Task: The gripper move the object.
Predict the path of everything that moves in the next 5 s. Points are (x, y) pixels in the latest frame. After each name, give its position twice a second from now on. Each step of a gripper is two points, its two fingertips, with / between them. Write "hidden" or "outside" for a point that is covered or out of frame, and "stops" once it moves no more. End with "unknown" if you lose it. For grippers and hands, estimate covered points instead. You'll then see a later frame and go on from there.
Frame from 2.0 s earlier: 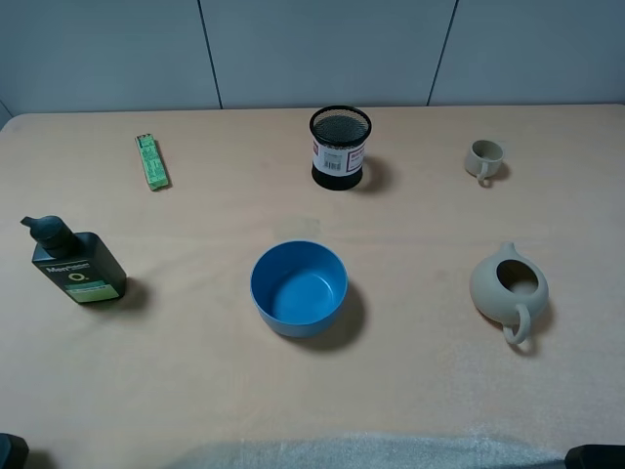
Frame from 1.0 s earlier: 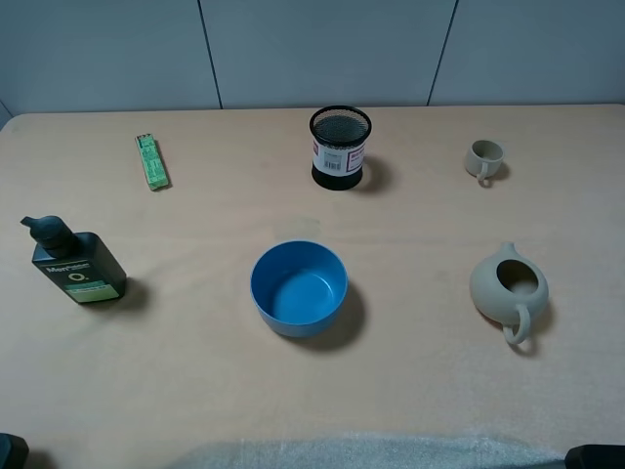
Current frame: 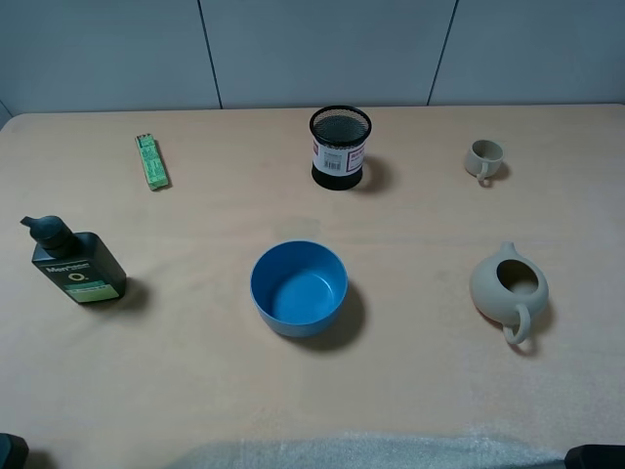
small grey teacup: (484, 159) (484, 159) (484, 159) (484, 159) (484, 159) (484, 159) (484, 159) (484, 159) (485, 159) (486, 159) (482, 143)
black robot gripper: outside (610, 66)/(623, 61) (568, 73)/(621, 67) (511, 88)/(590, 81) (472, 121)/(539, 115) (460, 145)/(521, 142) (459, 157)/(517, 154) (458, 168)/(514, 166) (469, 167)/(504, 166) (471, 167)/(504, 166) (465, 152)/(499, 150)

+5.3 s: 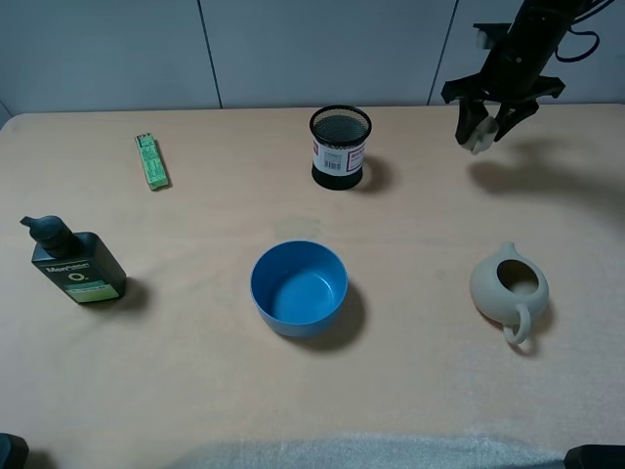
small grey teacup: (478, 133) (463, 139) (448, 166) (420, 185) (402, 205) (384, 214) (379, 230) (375, 234) (375, 234) (372, 237) (370, 237)
black robot gripper: (461, 142)/(496, 140) (444, 150)/(480, 146) (430, 177)/(465, 172) (404, 196)/(439, 189) (385, 217)/(419, 207) (367, 225)/(400, 213) (364, 242)/(396, 227) (360, 246)/(392, 230) (358, 247)/(392, 231) (350, 251)/(402, 226) (352, 231)/(409, 202)

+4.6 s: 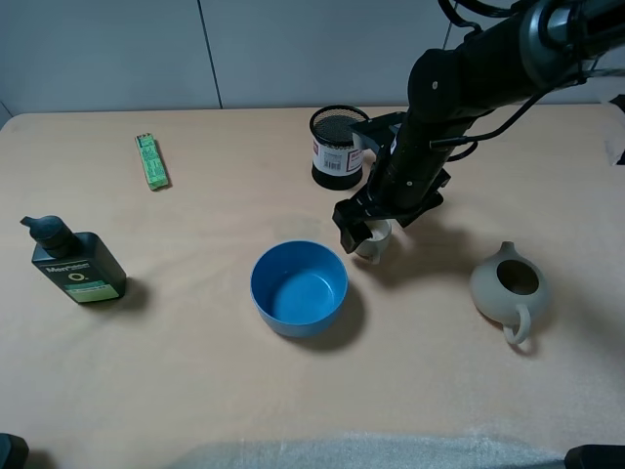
black robot gripper: (349, 251)/(403, 226) (354, 226)/(410, 197) (383, 155)/(442, 126) (412, 84)/(474, 54) (452, 39)/(512, 9) (530, 74)/(568, 46) (608, 108)/(623, 83) outside outside outside outside

